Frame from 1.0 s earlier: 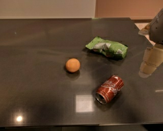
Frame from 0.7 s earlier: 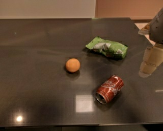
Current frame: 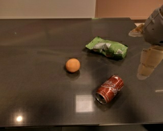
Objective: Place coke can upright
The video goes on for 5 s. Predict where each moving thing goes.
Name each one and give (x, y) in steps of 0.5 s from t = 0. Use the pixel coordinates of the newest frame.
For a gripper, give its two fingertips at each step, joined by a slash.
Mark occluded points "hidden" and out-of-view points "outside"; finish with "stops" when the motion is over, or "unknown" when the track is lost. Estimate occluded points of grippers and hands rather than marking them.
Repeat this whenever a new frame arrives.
red coke can: (110, 89) (110, 89) (110, 89) (110, 89) (110, 89) (110, 89) (110, 89) (110, 92) (109, 90) (108, 82) (107, 73)
robot gripper: (129, 35)/(141, 78) (119, 41)/(138, 85) (109, 47)/(136, 91) (103, 58)/(131, 100) (100, 66)/(129, 106) (98, 71)/(127, 110) (97, 75)/(124, 112) (100, 84)/(115, 105) (100, 82)/(112, 102) (100, 72)/(110, 92) (100, 63)/(107, 82)

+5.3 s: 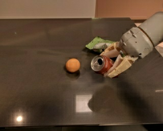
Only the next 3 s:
red coke can: (106, 67) (107, 68) (109, 70) (110, 71) (110, 72) stops
robot gripper: (100, 56)/(106, 76) (104, 57)/(106, 76) (108, 59)/(107, 77) (111, 61)/(107, 77) (112, 62)/(108, 78) (112, 63)/(108, 78) (113, 64)/(108, 78)

